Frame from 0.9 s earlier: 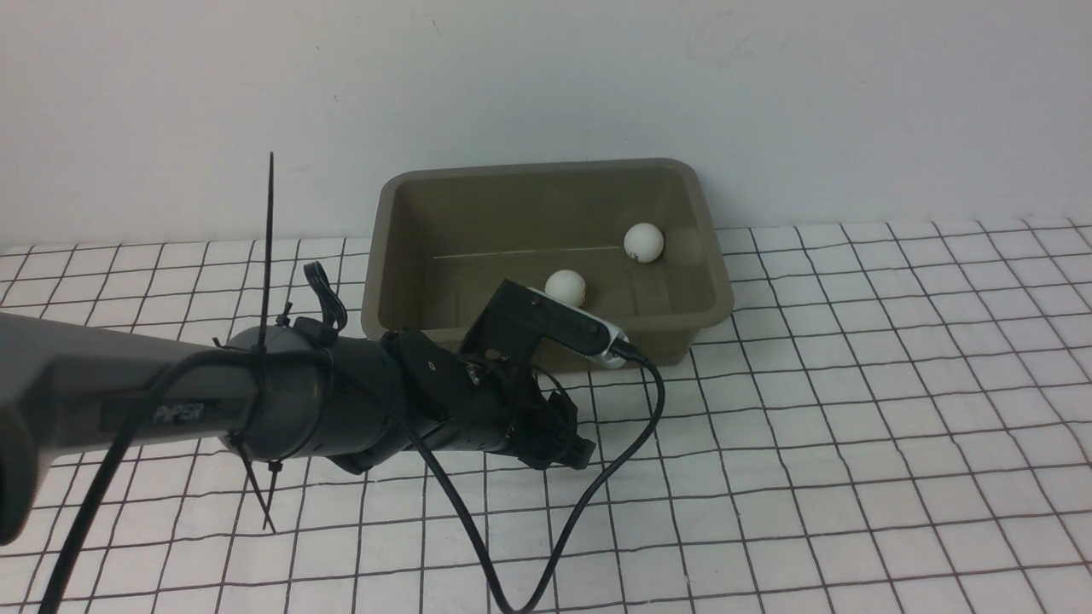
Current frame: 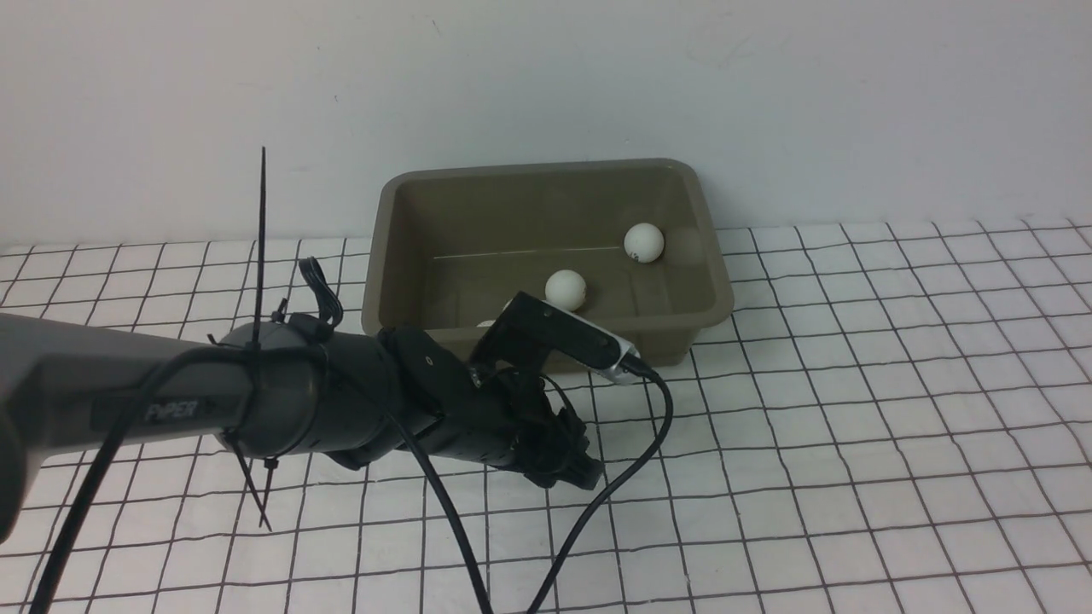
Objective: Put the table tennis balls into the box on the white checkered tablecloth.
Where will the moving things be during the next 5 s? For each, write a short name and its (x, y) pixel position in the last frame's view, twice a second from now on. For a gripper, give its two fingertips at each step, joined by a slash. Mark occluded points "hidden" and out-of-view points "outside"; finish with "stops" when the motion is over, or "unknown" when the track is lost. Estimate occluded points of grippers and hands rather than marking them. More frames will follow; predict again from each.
white table tennis ball: hidden hidden hidden (520, 262) (559, 328) (633, 333) hidden hidden hidden hidden hidden
white table tennis ball: (565, 290) (565, 290) (565, 290) (575, 284) (594, 274) (594, 274) (583, 281) stops
white table tennis ball: hidden (522, 316) (522, 316) (531, 310) (547, 301) (551, 300) (548, 300) (544, 303) (538, 308) (532, 316) (528, 320)
robot's left gripper: (584, 437)/(619, 460) (554, 288)/(595, 310) (491, 211)/(528, 232) (482, 209)/(532, 247) (498, 88)/(503, 91) (443, 149)/(443, 149) (308, 68)/(308, 68) outside outside outside outside

